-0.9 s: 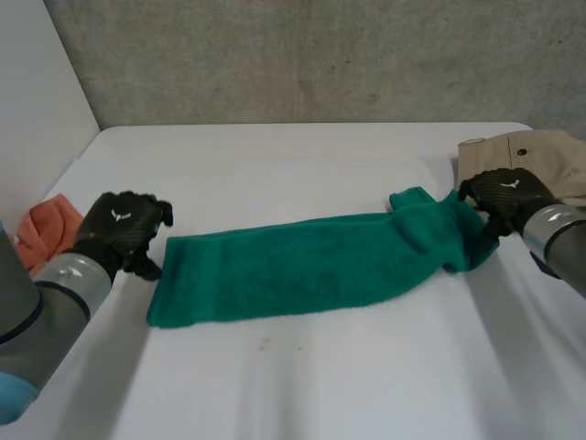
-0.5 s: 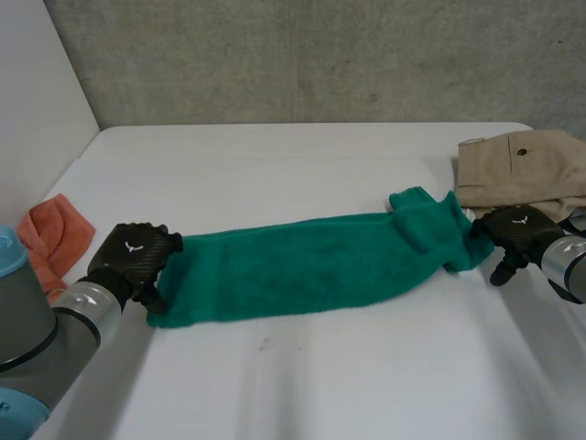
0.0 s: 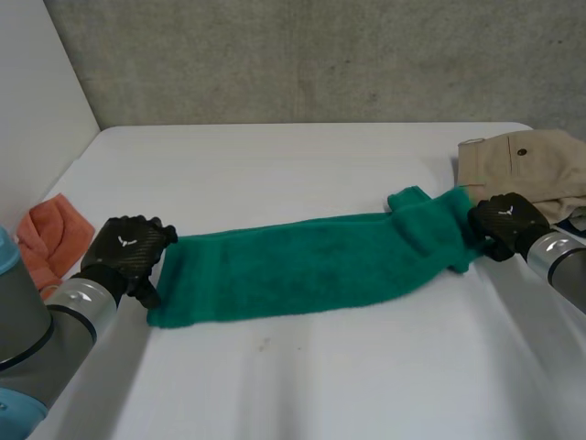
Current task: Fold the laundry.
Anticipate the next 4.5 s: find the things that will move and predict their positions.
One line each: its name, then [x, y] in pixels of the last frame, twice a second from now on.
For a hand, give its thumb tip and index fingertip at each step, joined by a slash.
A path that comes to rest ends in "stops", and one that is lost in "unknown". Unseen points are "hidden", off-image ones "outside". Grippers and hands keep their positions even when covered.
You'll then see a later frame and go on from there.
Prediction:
green towel: [319, 261] [414, 272] [330, 260] [322, 274] [321, 274] [316, 284] [313, 290] [314, 290] [310, 290] [304, 262]
left robot hand: [154, 303]/[174, 240] [147, 298]/[168, 229] [139, 290]/[157, 217] [181, 286]/[207, 204] [186, 289]/[211, 203] [255, 282]/[279, 197] [274, 312]/[291, 236] [248, 262]/[276, 173] [313, 330]/[408, 213] [304, 319]/[389, 203]
right robot hand: [484, 249]/[474, 233] outside [288, 252]/[275, 236] [378, 314]/[341, 238] [321, 241]/[307, 225] [351, 261]/[326, 208] [359, 301]/[329, 235] [376, 280]/[335, 203] [306, 312]/[307, 269] [302, 284]/[296, 249]

